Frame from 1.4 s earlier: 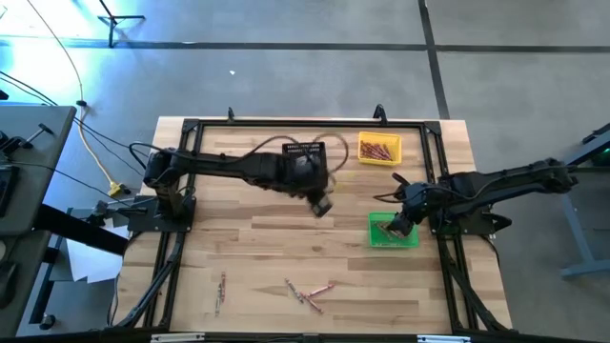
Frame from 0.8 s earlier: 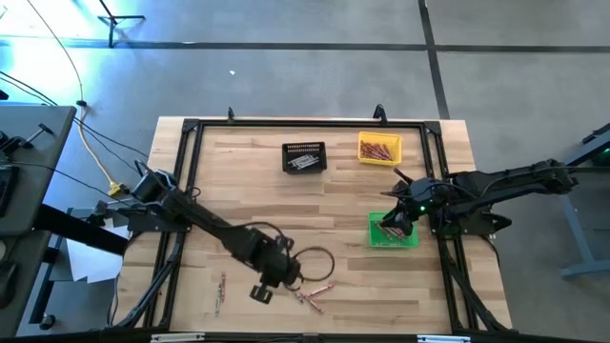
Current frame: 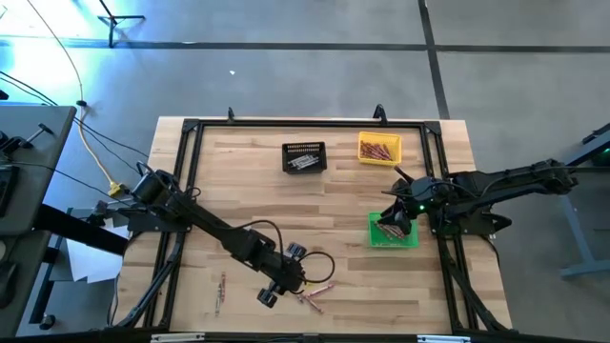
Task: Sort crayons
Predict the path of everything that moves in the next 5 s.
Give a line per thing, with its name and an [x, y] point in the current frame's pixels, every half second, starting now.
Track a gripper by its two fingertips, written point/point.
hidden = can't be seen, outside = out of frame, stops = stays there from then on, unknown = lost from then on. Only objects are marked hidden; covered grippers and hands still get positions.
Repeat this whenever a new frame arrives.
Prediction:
gray crayon: [295, 291] hidden hidden hidden hidden [317, 183] hidden hidden hidden hidden hidden
robot's left gripper: [299, 281]/[294, 290] [300, 285]/[296, 294] [296, 282]/[292, 289] [290, 288]/[290, 288] [305, 241]/[305, 241] [311, 160]/[311, 160] [308, 149]/[308, 149] [302, 152]/[303, 153] [301, 151]/[303, 155] [314, 207]/[314, 212] [327, 257]/[326, 263]

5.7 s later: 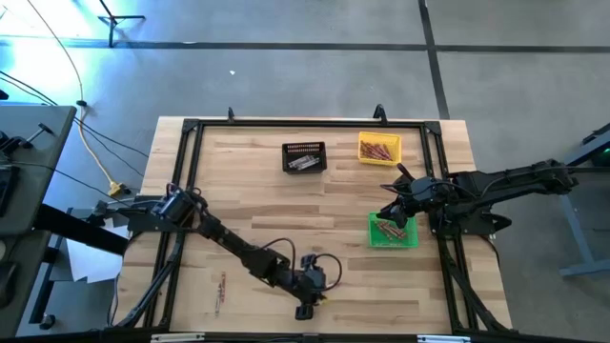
pink crayon: [326, 287] hidden hidden hidden hidden hidden [378, 225] [390, 230] [393, 235] stops
robot's left gripper: [327, 290]/[326, 298] [326, 286]/[326, 298] [323, 283]/[322, 289] [325, 286]/[325, 287] [334, 255]/[334, 256] [350, 230]/[350, 230] [369, 227]/[368, 227] [387, 232]/[387, 233] [388, 231]/[387, 235] [383, 223]/[381, 230] [354, 210]/[353, 217]

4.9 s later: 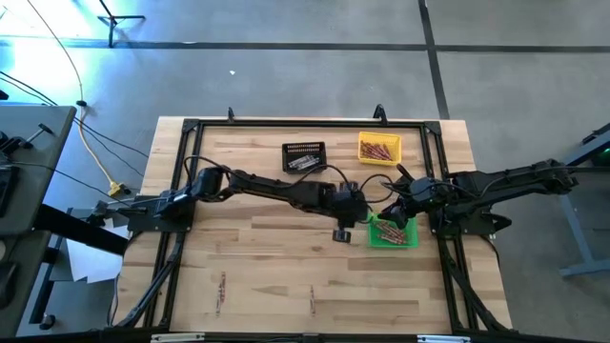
robot's left gripper: [359, 211]/[358, 218] [346, 206]/[345, 212] [317, 192]/[318, 198] [295, 185]/[296, 191] [293, 196]/[294, 202] [292, 207]/[293, 213] [291, 215]/[291, 221] [291, 217]/[290, 223] [277, 250]/[275, 256] [258, 267]/[256, 273] [250, 275]/[248, 280]
robot's right gripper: [379, 216]/[382, 213] [379, 216]/[382, 213] [379, 216]/[382, 212] [379, 217]/[382, 213] [381, 222]/[383, 218] [375, 212]/[378, 208] [366, 208]/[369, 206] [363, 194]/[367, 195] [331, 210]/[333, 210] [308, 282]/[312, 276] [305, 293]/[311, 288]

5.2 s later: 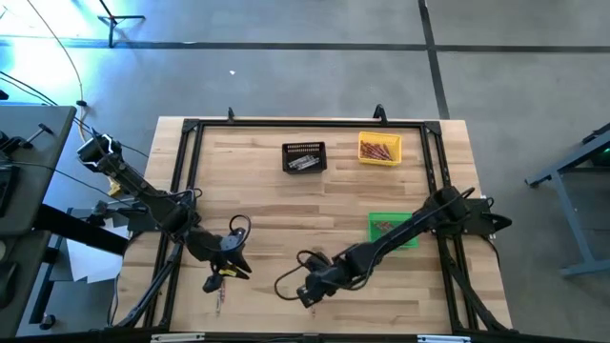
pink crayon: [312, 300] hidden hidden hidden hidden hidden hidden hidden hidden hidden [388, 242]
robot's left gripper: [250, 274]/[248, 279] [250, 274]/[248, 279] [244, 279]/[241, 283] [241, 280]/[239, 284] [241, 279]/[239, 284] [241, 279]/[239, 284] [241, 279]/[239, 284] [249, 269]/[247, 274] [260, 252]/[259, 257] [273, 230]/[274, 234] [244, 255]/[246, 258]
robot's right gripper: [309, 297]/[316, 293] [314, 293]/[322, 291] [312, 295]/[320, 294] [307, 304]/[316, 301] [315, 301]/[321, 298] [338, 288]/[339, 288] [328, 282]/[328, 282] [352, 242]/[352, 242] [384, 223]/[384, 223] [392, 228]/[396, 225] [399, 221]/[404, 216]

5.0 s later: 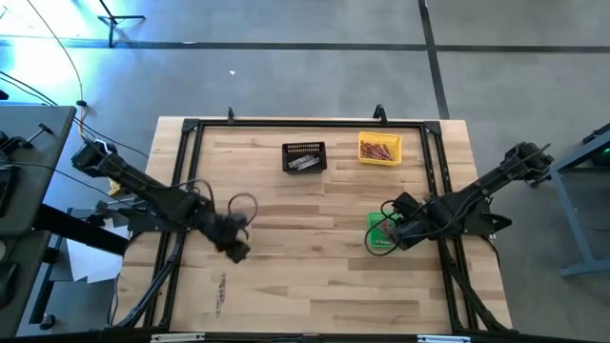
reddish pink crayon: [223, 287] hidden hidden hidden hidden hidden [297, 198] [315, 164] [321, 154] [330, 159] hidden
gray crayon: [218, 302] [218, 302] [218, 302] hidden [199, 309] [193, 315] stops
robot's left gripper: [244, 255]/[246, 258] [223, 284]/[226, 286] [220, 278]/[224, 279] [219, 279]/[223, 280] [221, 278]/[222, 278] [254, 256]/[254, 256] [305, 184]/[305, 184] [315, 152]/[315, 152] [320, 148]/[320, 148] [332, 152]/[332, 152] [350, 154]/[350, 154]
robot's right gripper: [399, 221]/[404, 216] [388, 218]/[394, 213] [384, 220]/[390, 215] [384, 220]/[390, 216] [384, 220]/[390, 216] [385, 219]/[390, 215] [363, 192]/[368, 188] [344, 167]/[347, 164] [331, 162]/[334, 160] stops

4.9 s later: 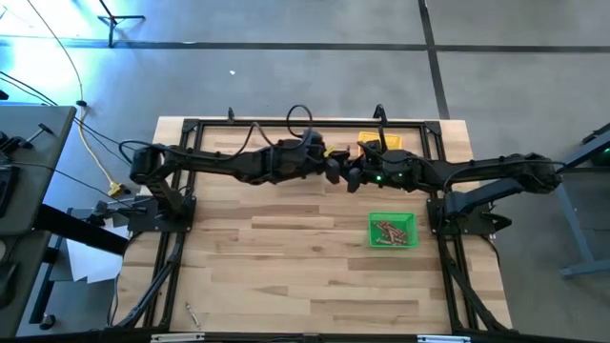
reddish pink crayon: hidden hidden [389, 178] hidden hidden hidden hidden hidden hidden [390, 239] [390, 239]
robot's left gripper: [349, 154]/[349, 154] [350, 162]/[350, 162] [335, 172]/[338, 176] [335, 175]/[337, 178] [336, 183]/[338, 186] [267, 233]/[270, 237] [216, 299]/[222, 300] [191, 326]/[196, 328] [190, 325]/[195, 326] [198, 315]/[204, 315] [215, 295]/[221, 296]
robot's right gripper: [332, 165]/[335, 162] [339, 165]/[339, 165] [380, 186]/[380, 186] [401, 225]/[401, 225] [398, 229]/[401, 227] [400, 231]/[404, 226] [395, 228]/[399, 223] [391, 229]/[395, 224] [393, 227]/[396, 222] [392, 219]/[396, 214] [391, 219]/[395, 214]

